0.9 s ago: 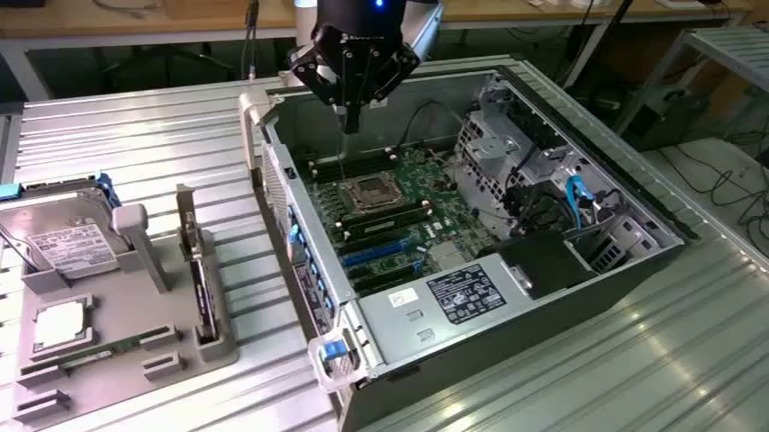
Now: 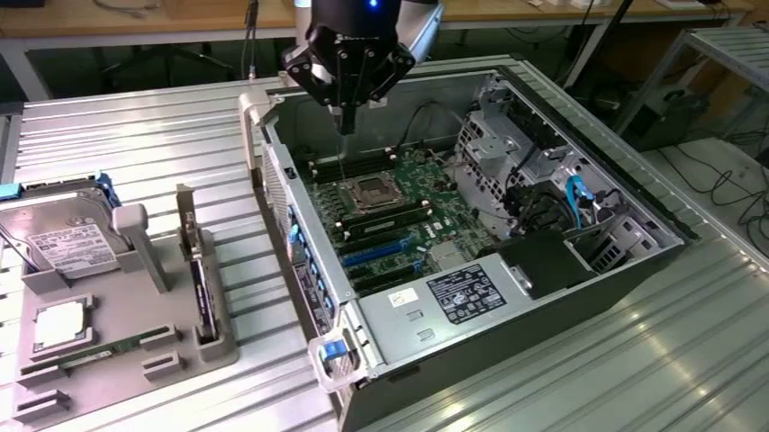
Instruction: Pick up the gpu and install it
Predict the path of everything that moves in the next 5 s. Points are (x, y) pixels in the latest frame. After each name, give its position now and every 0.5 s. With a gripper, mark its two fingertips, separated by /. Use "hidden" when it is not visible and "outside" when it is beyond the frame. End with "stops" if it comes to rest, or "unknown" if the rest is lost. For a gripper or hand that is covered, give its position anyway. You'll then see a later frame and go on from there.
gripper: (346, 129)/(346, 129) (344, 129)/(344, 129) (342, 130)/(342, 130) (338, 130)/(338, 130) (333, 132)/(332, 132) (329, 133)/(328, 133) (325, 133)/(324, 133) (321, 134)/(320, 134) (317, 135)/(317, 135) (313, 136)/(313, 136) (310, 137)/(309, 137)

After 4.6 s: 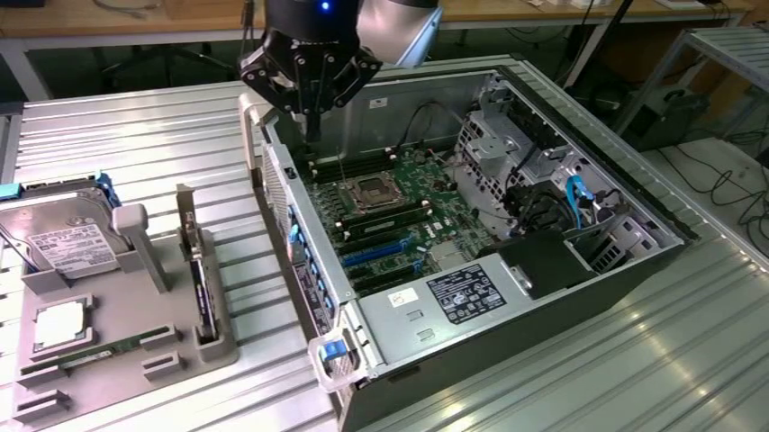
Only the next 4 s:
gripper: (312, 136)/(312, 136) (309, 137)/(309, 137) (305, 138)/(305, 138) (303, 139)/(302, 139) (300, 140)/(300, 140) (297, 141)/(296, 141) (295, 141)/(294, 142) stops

